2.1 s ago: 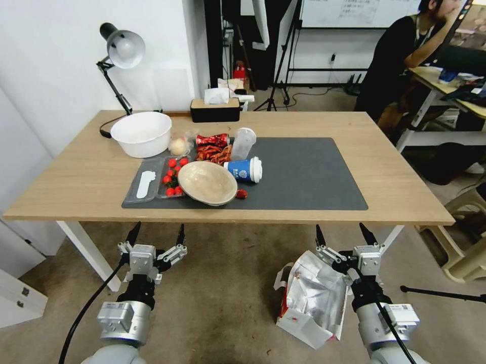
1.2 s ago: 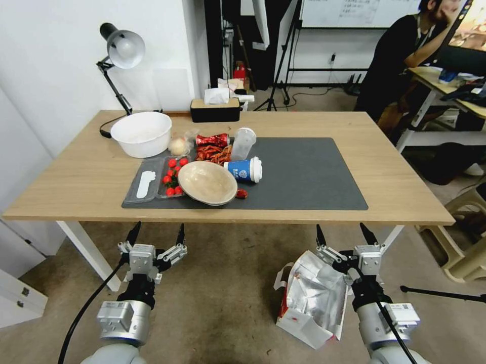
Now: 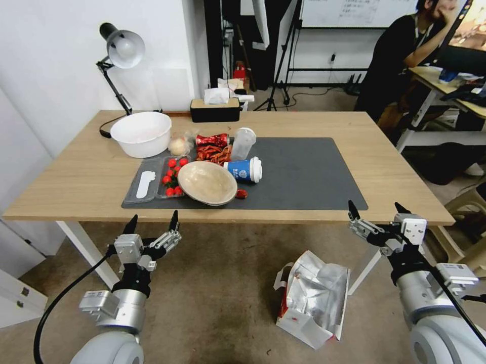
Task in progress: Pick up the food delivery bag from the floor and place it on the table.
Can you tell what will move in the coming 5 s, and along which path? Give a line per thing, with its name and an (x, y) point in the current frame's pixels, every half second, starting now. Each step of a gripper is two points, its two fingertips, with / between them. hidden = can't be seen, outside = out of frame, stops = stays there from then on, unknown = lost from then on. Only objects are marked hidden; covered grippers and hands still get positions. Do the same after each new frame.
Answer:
red and white delivery bag: (313, 300) (313, 300) (314, 298) (316, 297) (317, 295) (318, 293) (320, 291) (321, 289) (323, 287) (325, 285) (326, 283)

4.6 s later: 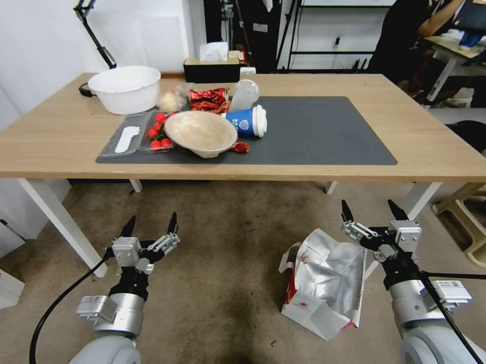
red and white delivery bag: (325, 284) (326, 282) (327, 280) (329, 278) (330, 276) (332, 273) (334, 271) (335, 268) (337, 265) stops

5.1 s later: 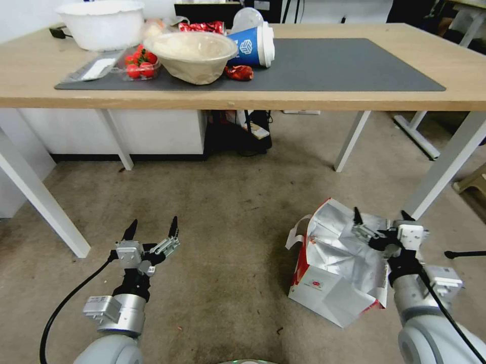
red and white delivery bag: (338, 263) (338, 263) (338, 263) (337, 263) (337, 263) (332, 263) (329, 266) (328, 273) (327, 279) (330, 287) (333, 294)
robot's right gripper: (402, 212)/(357, 208) (423, 230)/(380, 220) (411, 238)/(374, 227) (388, 245)/(361, 237) (379, 244)/(371, 242) (368, 233)/(368, 233) (337, 210)/(337, 210) (306, 201)/(306, 202) (304, 203)/(304, 203) (299, 233)/(299, 233) (300, 233)/(300, 233)

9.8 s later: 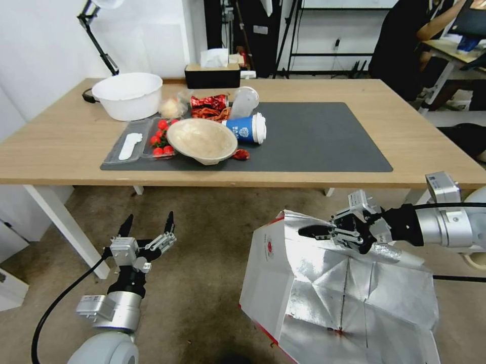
red and white delivery bag: (338, 297) (338, 297) (338, 296) (338, 296) (338, 296) (338, 296) (338, 296) (336, 295) (331, 281) (316, 239) (322, 174)
robot's right gripper: (302, 233)/(302, 234) (302, 233)/(302, 233) (302, 232)/(302, 233) (302, 232)/(302, 232) (302, 232)/(302, 232) (302, 232)/(302, 232) (302, 232)/(302, 232) (302, 232)/(302, 232) (298, 218)/(298, 218) (302, 147)/(302, 147) (341, 86)/(341, 86)

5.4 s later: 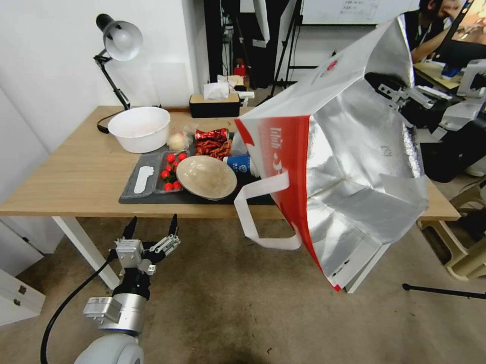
red and white delivery bag: (336, 152) (349, 150) (353, 143) (359, 148) (362, 142) (356, 134) (337, 132) (333, 131) stops
robot's right gripper: (371, 76)/(371, 76) (389, 88)/(389, 88) (391, 106)/(391, 106) (410, 106)/(410, 106) (416, 104)/(415, 104) (424, 102)/(410, 99) (435, 77)/(403, 74) (361, 119)/(333, 140) (362, 180)/(325, 196) (381, 211)/(340, 215) (379, 216)/(337, 219)

